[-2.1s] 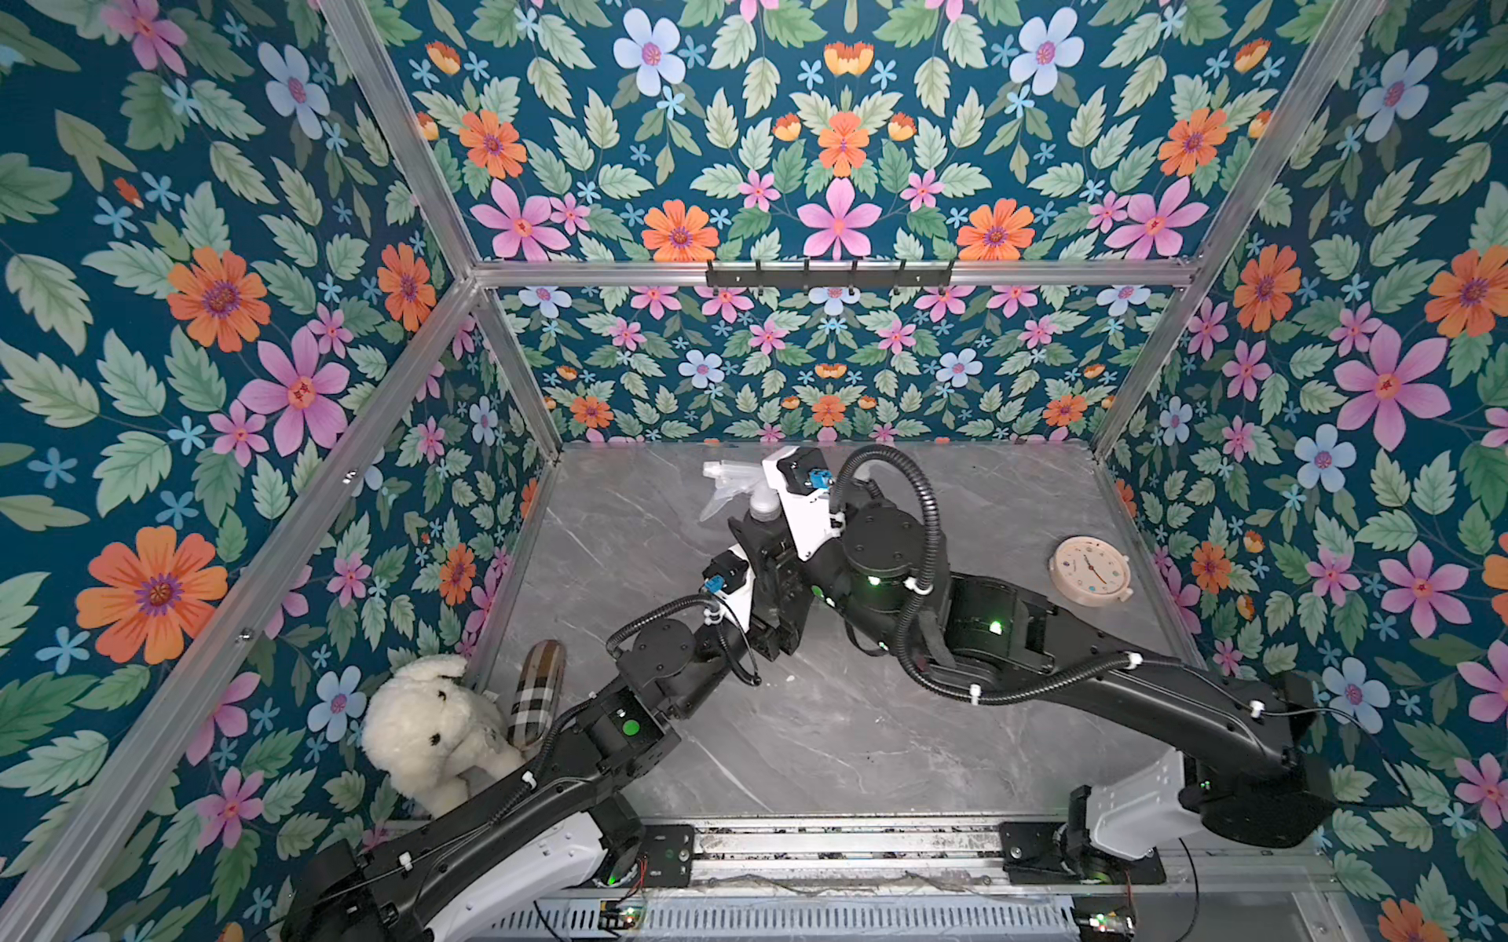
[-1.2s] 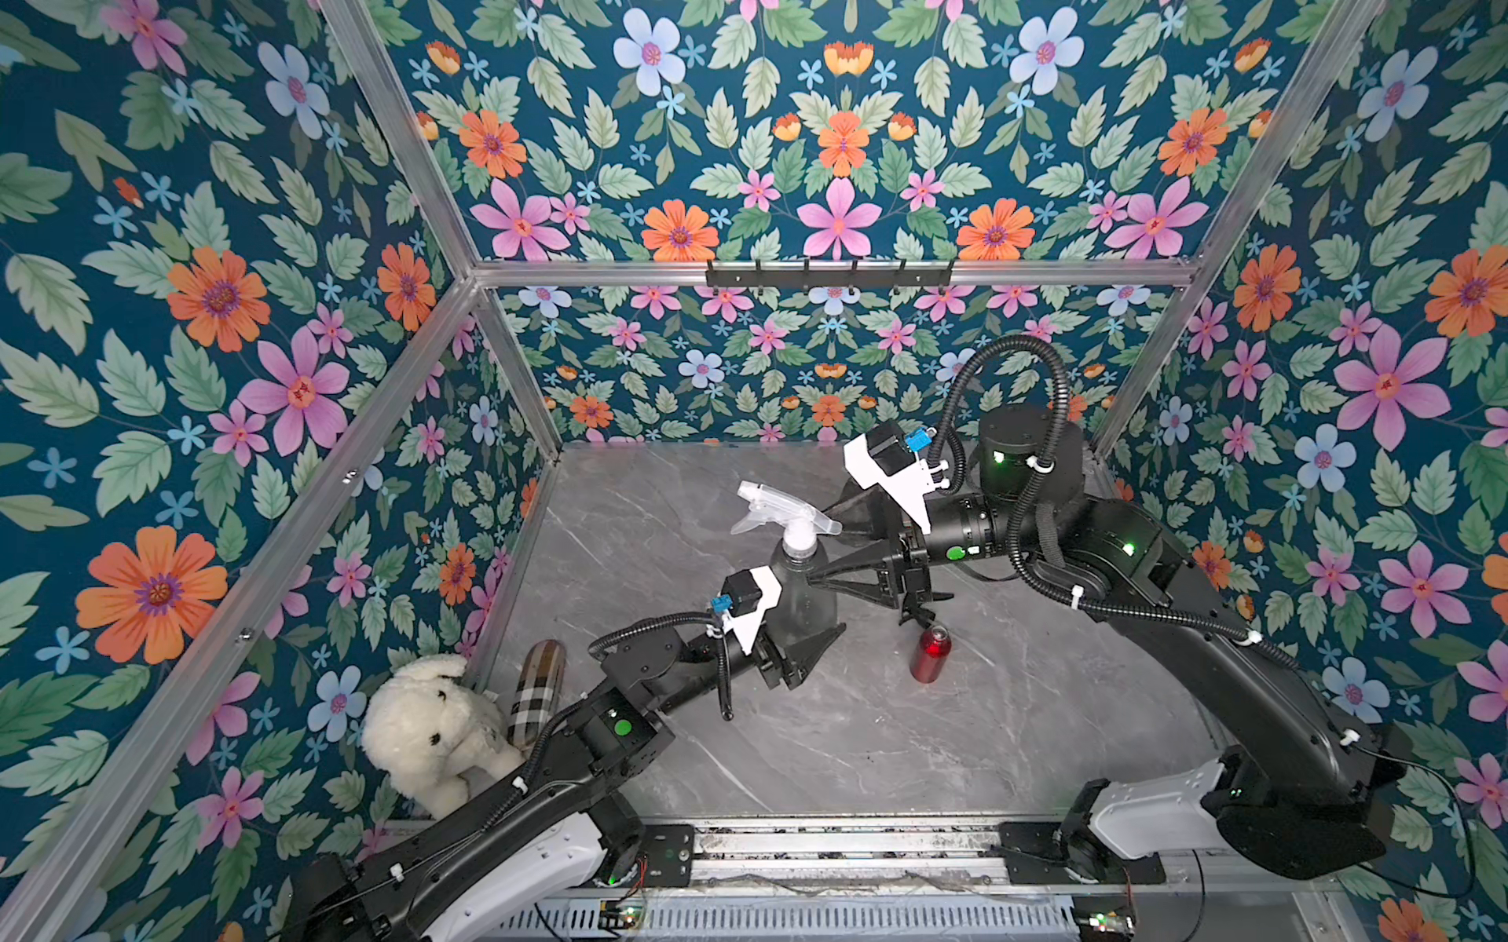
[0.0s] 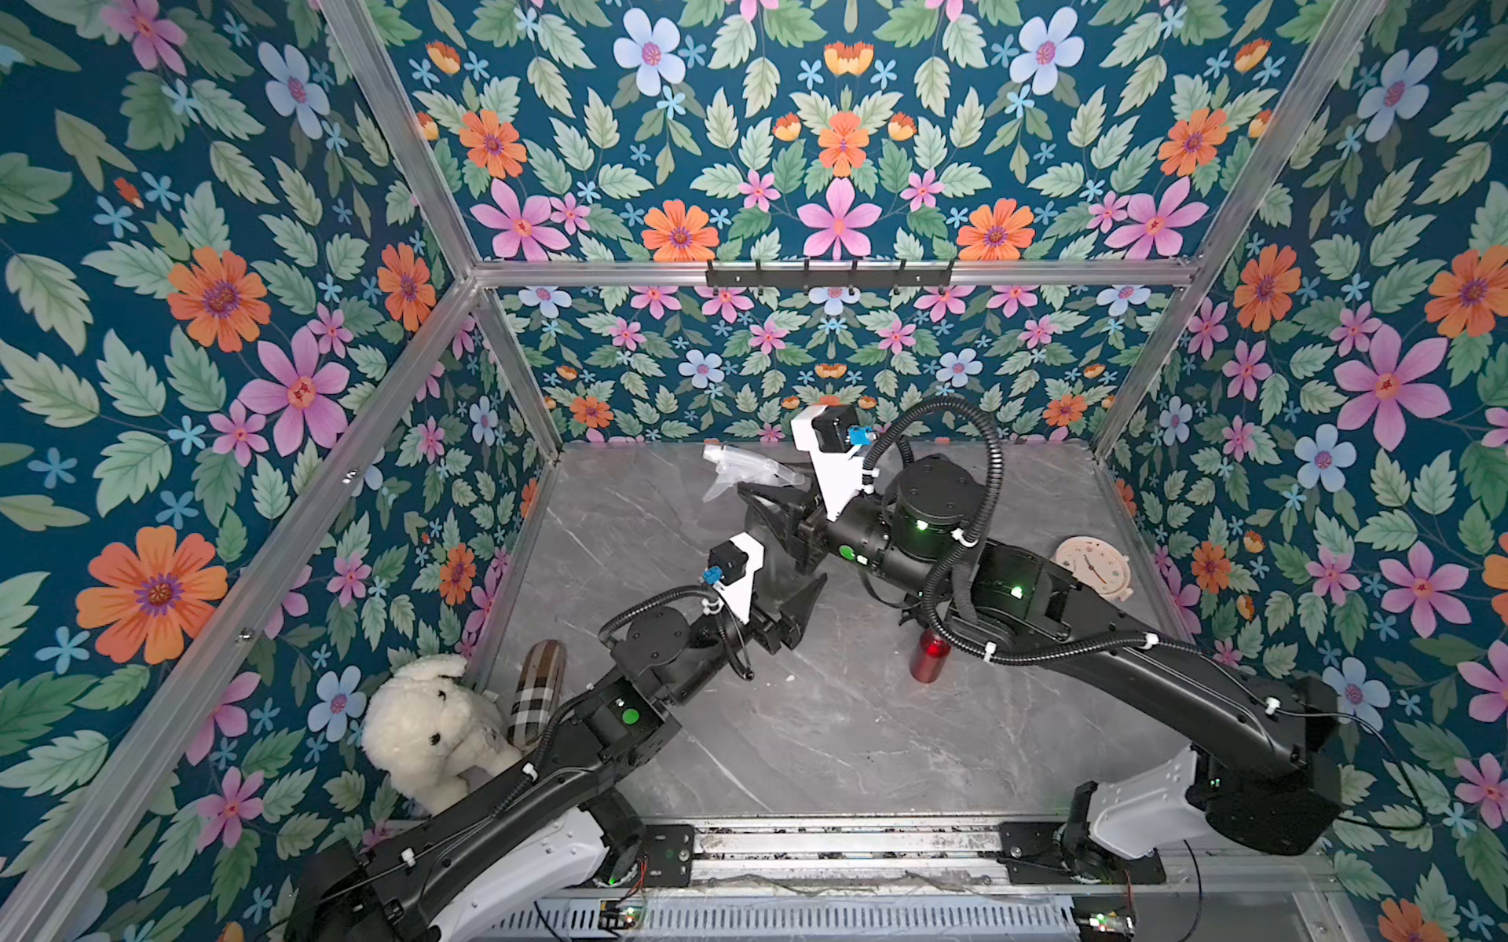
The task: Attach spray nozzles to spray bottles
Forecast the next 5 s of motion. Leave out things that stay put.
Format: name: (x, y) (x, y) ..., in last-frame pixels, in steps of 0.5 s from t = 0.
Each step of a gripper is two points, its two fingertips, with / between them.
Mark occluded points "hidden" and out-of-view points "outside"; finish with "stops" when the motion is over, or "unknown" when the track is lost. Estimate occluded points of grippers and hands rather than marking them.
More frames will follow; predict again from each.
translucent grey spray bottle: (780, 565) (785, 560) (789, 580) (805, 592) (802, 578) (782, 556) (777, 551) (797, 522) (770, 504) (763, 495) (766, 516)
white spray nozzle: (747, 473) (761, 466) (775, 489) (793, 494) (786, 475) (765, 466) (763, 462) (794, 439) (763, 452) (761, 450) (761, 464)
left gripper: (756, 568)/(827, 577) (759, 565)/(825, 575) (764, 583)/(834, 601) (778, 598)/(846, 621) (774, 586)/(842, 606) (758, 572)/(829, 586) (744, 565)/(821, 579) (726, 555)/(806, 568) (700, 544)/(770, 568) stops
right gripper: (738, 490)/(775, 478) (735, 502)/(785, 483) (814, 527)/(837, 483) (795, 540)/(815, 500) (767, 512)/(801, 490) (747, 490)/(787, 476) (745, 488)/(784, 472) (778, 462)/(811, 456) (752, 471)/(785, 471) (747, 483)/(778, 478) (749, 495)/(780, 490)

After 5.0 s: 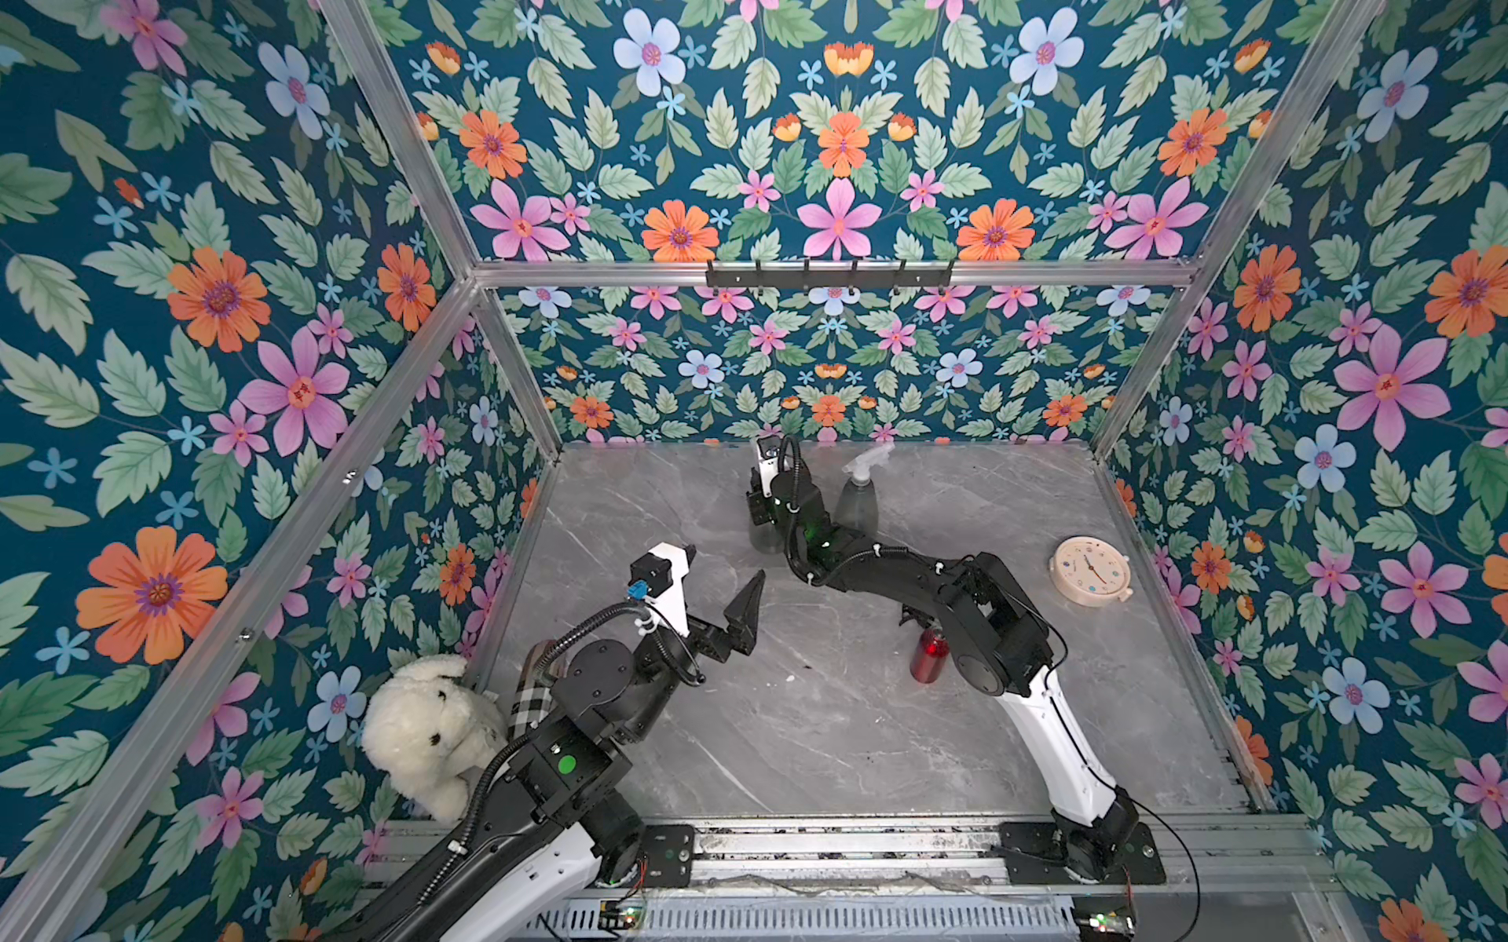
red metal bottle: (931, 652) (931, 652) (931, 652) (931, 652) (928, 652) (918, 639) (895, 610) (858, 623) (822, 636) (824, 633) (818, 621)
left gripper: (693, 546)/(763, 570) (693, 546)/(763, 570) (700, 552)/(771, 572) (727, 575)/(798, 588) (740, 580)/(809, 594) (763, 587)/(824, 614) (803, 598)/(848, 648) (813, 610)/(854, 665) (822, 623)/(860, 680) (819, 633)/(857, 673) (806, 632)/(852, 665)
right gripper: (749, 495)/(780, 490) (747, 476)/(789, 478) (783, 515)/(822, 513) (890, 600)/(928, 600) (912, 636)/(945, 631) (910, 632)/(927, 620) (905, 612)/(895, 586) (869, 616)/(861, 590) (836, 619)/(829, 593) (841, 619)/(833, 592) (902, 611)/(881, 569)

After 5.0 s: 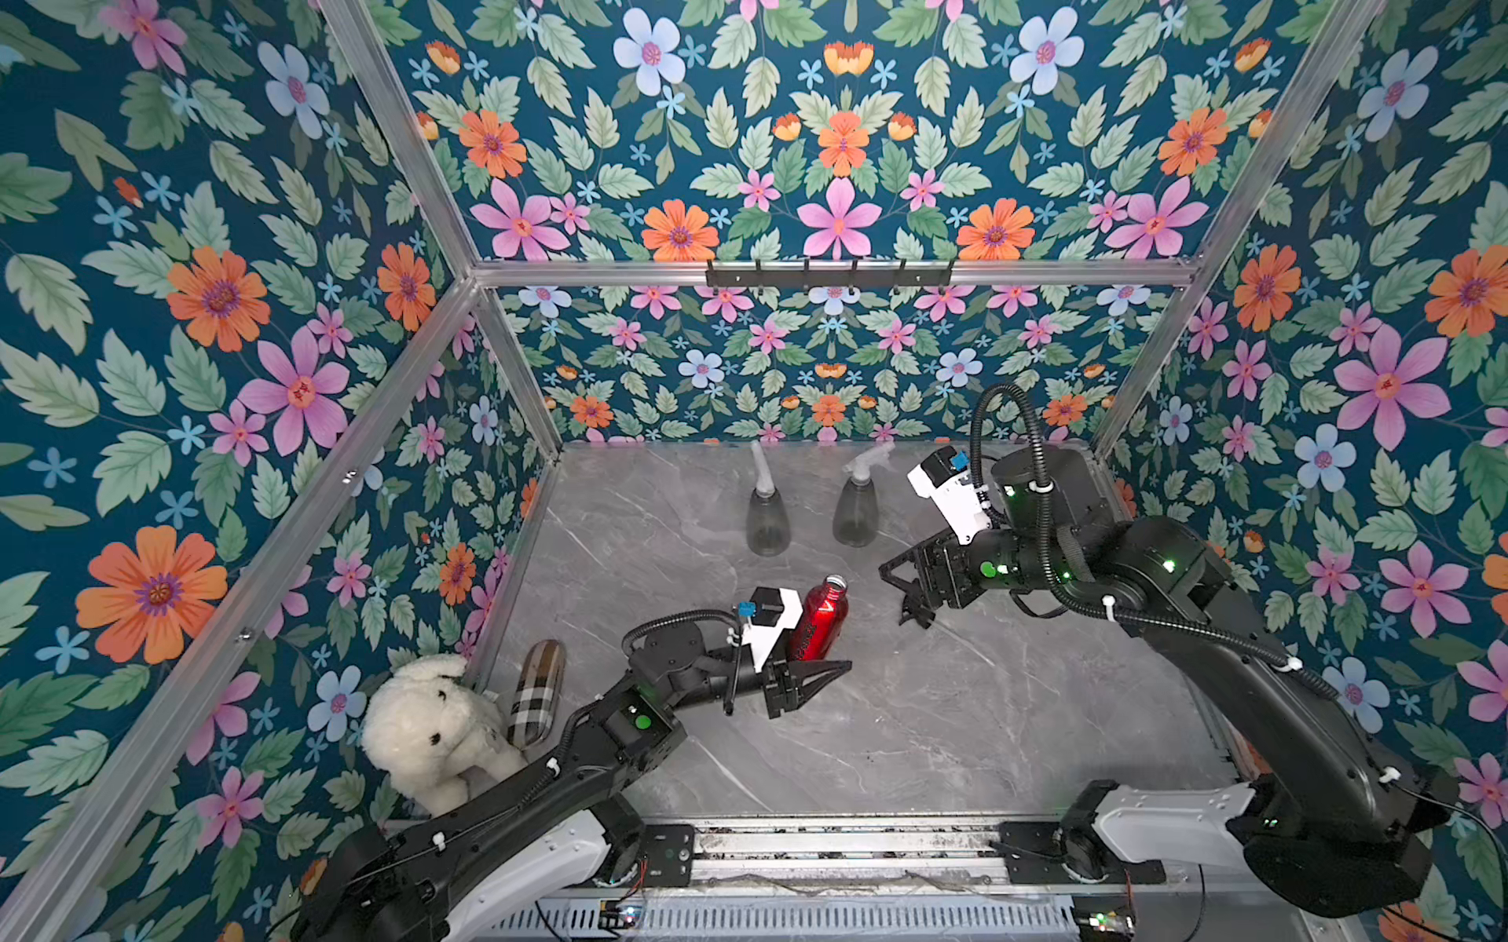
red metal bottle: (820, 622) (796, 606) (792, 603) stops
black spray nozzle: (921, 605) (921, 605) (921, 605) (925, 611) (930, 614) (931, 608) (933, 607) (935, 604) (907, 514) (869, 474) (831, 451)
left gripper: (808, 633)/(853, 666) (782, 618)/(838, 638) stops
right gripper: (902, 610)/(879, 568) (902, 621)/(905, 594) (897, 625)/(896, 605) (892, 627)/(898, 604) (905, 623)/(900, 607) (914, 620)/(904, 602) (918, 617)/(905, 602) (921, 613)/(907, 599) (899, 535)/(886, 510) (854, 498)/(857, 474) (805, 476)/(827, 458)

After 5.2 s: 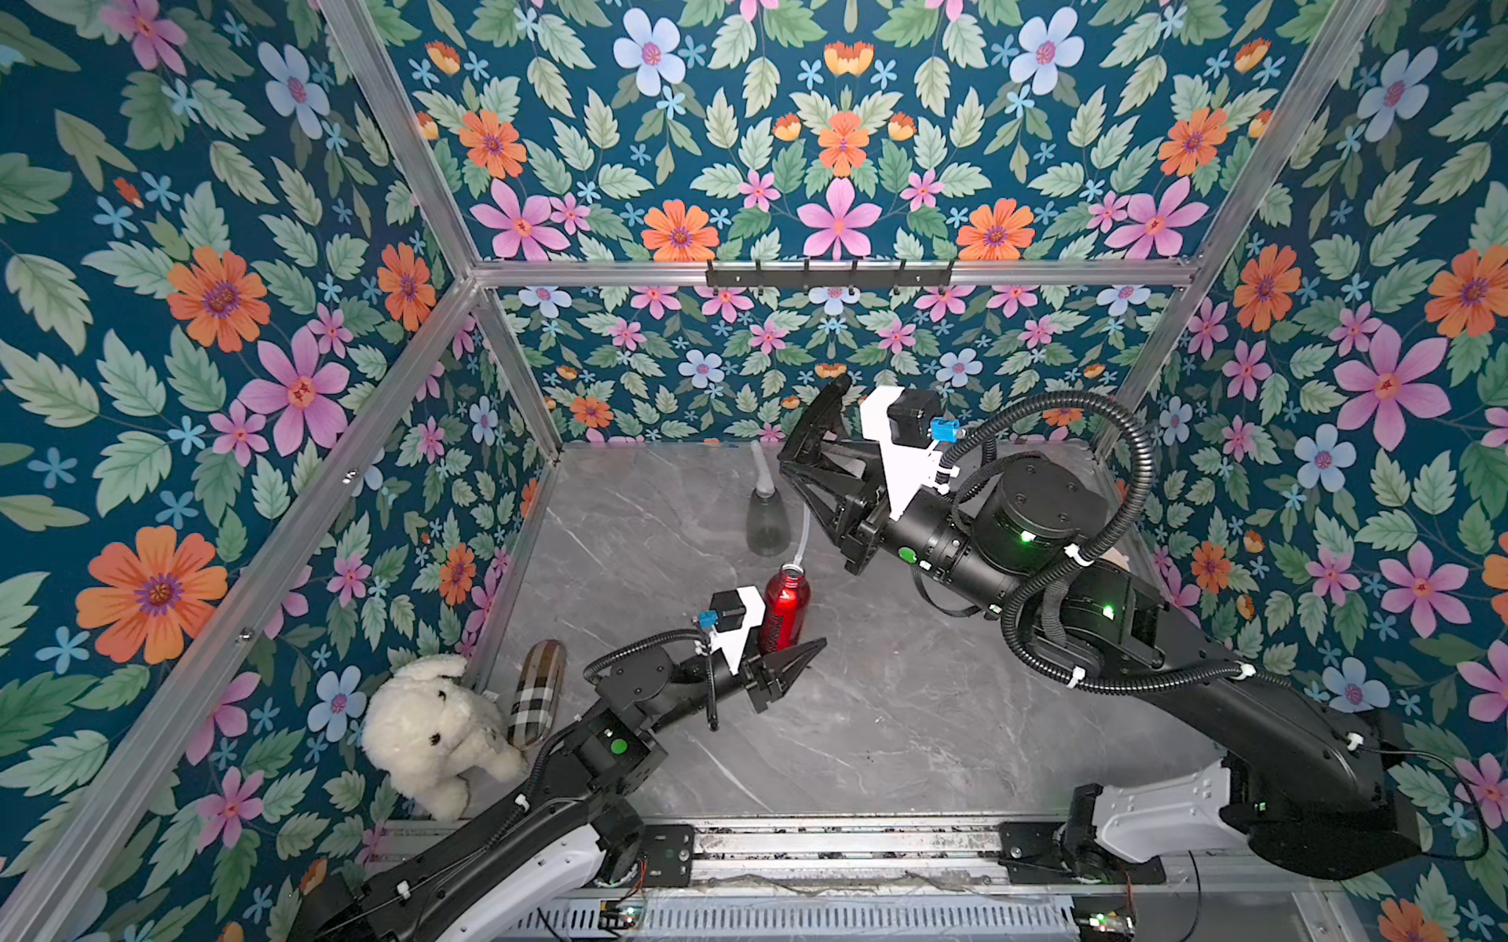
red metal bottle: (782, 612) (774, 610) (767, 610) (761, 610) (761, 610) (761, 610) (760, 610) stops
black spray nozzle: (813, 440) (789, 476) (779, 509) (775, 520) (765, 521) (773, 523) stops
left gripper: (770, 619)/(827, 641) (765, 617)/(821, 637) (758, 614)/(817, 632) (754, 612)/(815, 626) (754, 612)/(815, 627) (752, 612)/(813, 629) stops
right gripper: (782, 466)/(813, 450) (765, 508)/(793, 489) (756, 545)/(785, 523) (756, 559)/(784, 533) (757, 562)/(782, 533) (770, 565)/(794, 525) (766, 556)/(797, 518) (766, 568)/(799, 535) (792, 579)/(822, 539) (758, 568)/(792, 536) (772, 564)/(804, 528)

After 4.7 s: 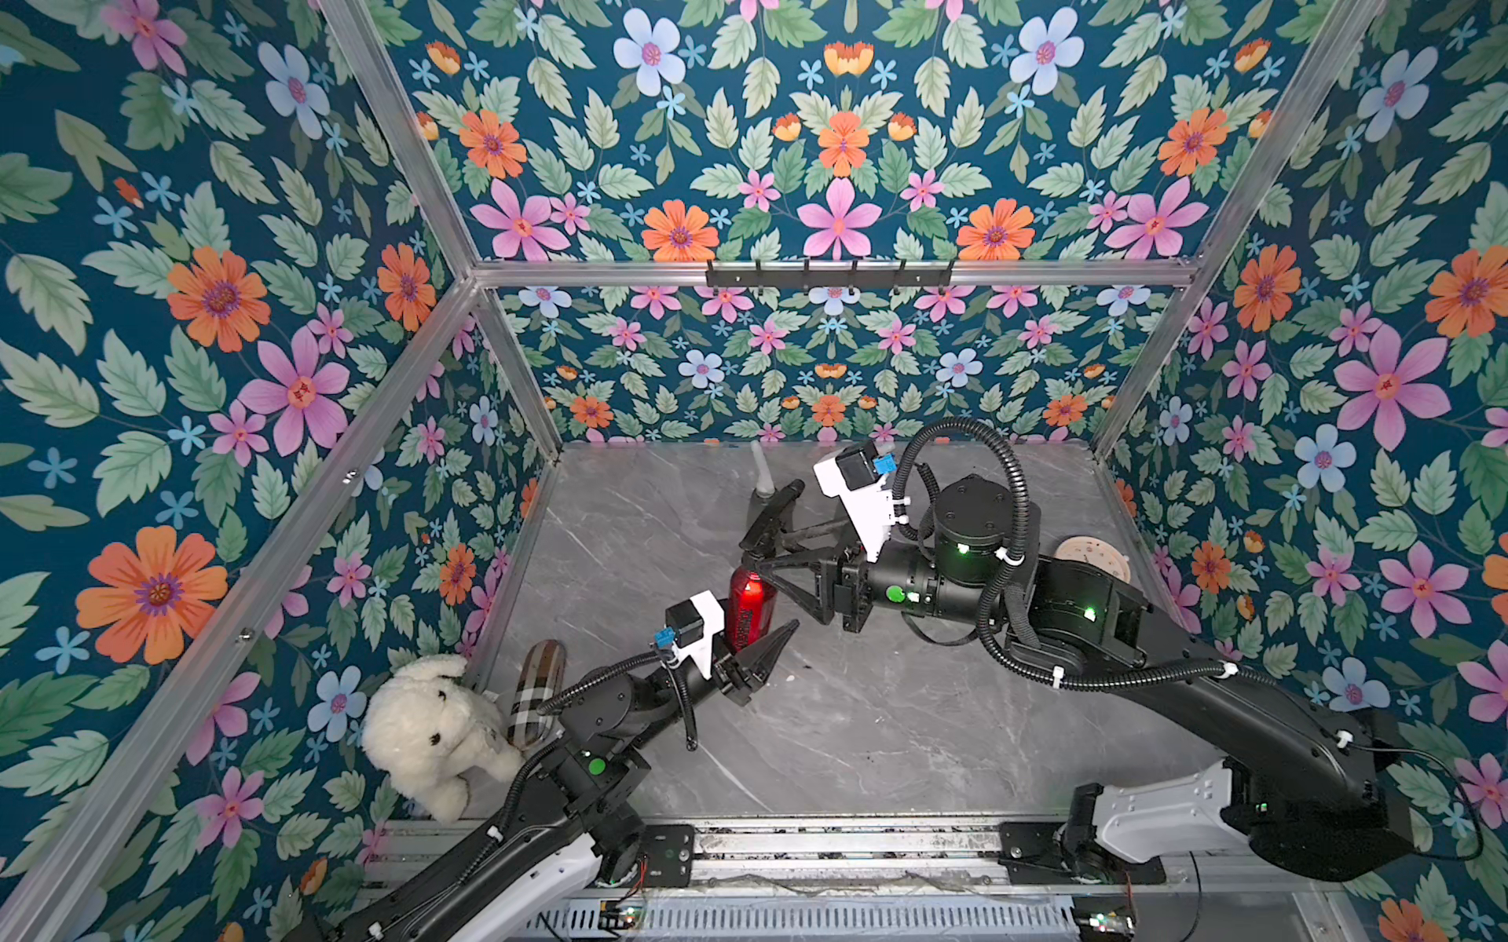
red metal bottle: (747, 610) (753, 622) (759, 633) (770, 631) (776, 625) (770, 618) (764, 616) (758, 613) (763, 619) stops
black spray nozzle: (770, 520) (780, 538) (789, 556) (804, 553) (807, 552) (796, 553) (790, 551) (784, 549) (791, 555) (794, 562) (796, 576)
left gripper: (738, 608)/(799, 619) (745, 621)/(805, 637) (752, 633)/(811, 655) (762, 633)/(819, 656) (766, 630)/(824, 652) (761, 623)/(821, 643) (756, 619)/(816, 638) (750, 615)/(811, 632) (756, 621)/(817, 642) stops
right gripper: (745, 563)/(780, 535) (791, 565)/(820, 523) (836, 568)/(860, 511) (807, 576)/(826, 524) (781, 578)/(798, 534) (778, 575)/(799, 535) (801, 582)/(828, 531) (825, 590)/(857, 526) (819, 576)/(852, 512) (829, 551)/(860, 497) (807, 563)/(832, 512)

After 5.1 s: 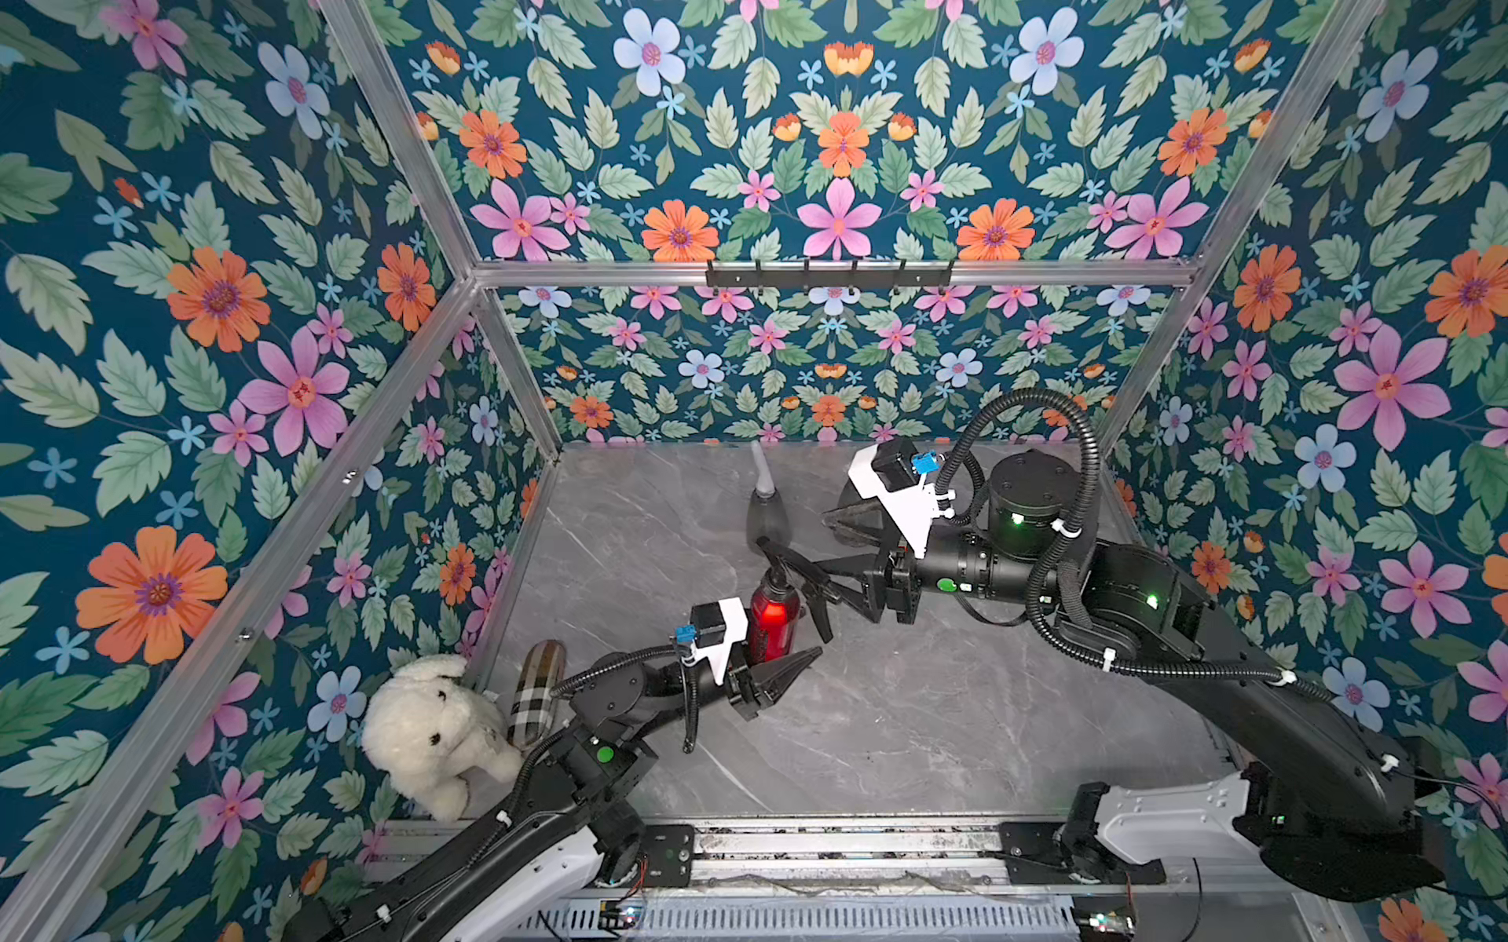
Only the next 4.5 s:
red metal bottle: (770, 624) (773, 626) (775, 628) (779, 631) (776, 627) (766, 619) (755, 610) (759, 610) (759, 597) (756, 584)
black spray nozzle: (796, 579) (782, 584) (788, 587) (785, 588) (783, 576) (773, 565) (746, 553) (753, 552) (750, 530) (747, 506)
left gripper: (763, 626)/(822, 648) (766, 629)/(825, 652) (769, 632)/(826, 655) (772, 633)/(829, 657) (767, 630)/(824, 653) (756, 619)/(817, 639) (743, 610)/(804, 622) (747, 608)/(809, 623) (743, 597)/(804, 613) (735, 586)/(794, 598)
right gripper: (801, 568)/(825, 516) (787, 591)/(808, 528) (797, 600)/(817, 543) (787, 598)/(804, 548) (777, 589)/(799, 551) (764, 575)/(791, 544) (738, 565)/(769, 539) (741, 563)/(773, 538) (740, 544)/(775, 522) (740, 525)/(775, 509)

